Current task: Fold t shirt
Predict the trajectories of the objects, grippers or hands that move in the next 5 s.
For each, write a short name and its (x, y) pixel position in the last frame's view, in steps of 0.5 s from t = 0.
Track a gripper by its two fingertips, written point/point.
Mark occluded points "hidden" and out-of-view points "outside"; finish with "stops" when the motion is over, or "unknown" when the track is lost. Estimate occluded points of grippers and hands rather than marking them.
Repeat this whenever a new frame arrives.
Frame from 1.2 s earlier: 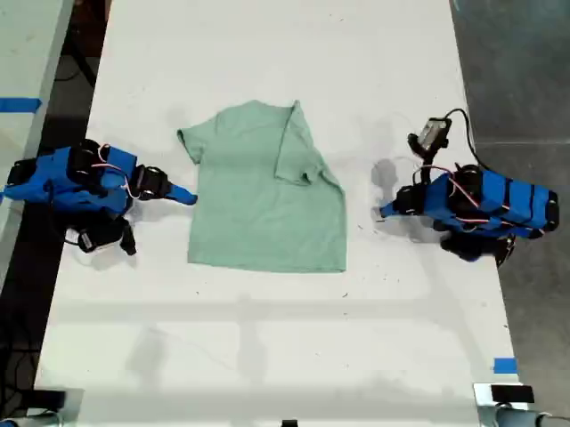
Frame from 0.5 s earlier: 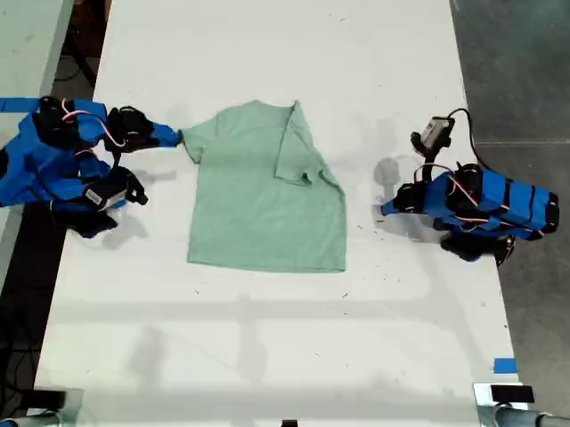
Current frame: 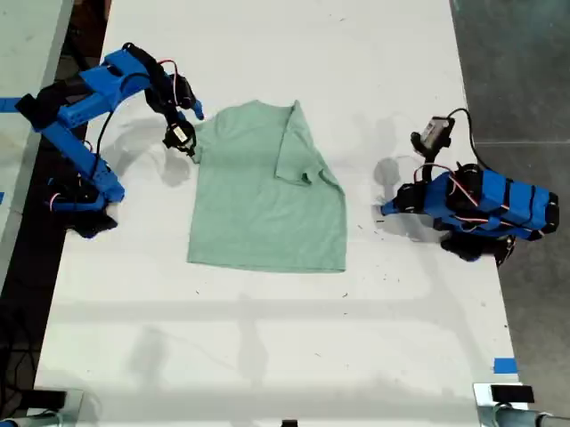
robot's left gripper: (190, 117)/(199, 115) (184, 135)/(193, 134) (196, 126)/(196, 126) (258, 152)/(266, 152) (236, 123)/(237, 123) (189, 176)/(189, 176) (195, 195)/(195, 195) stops

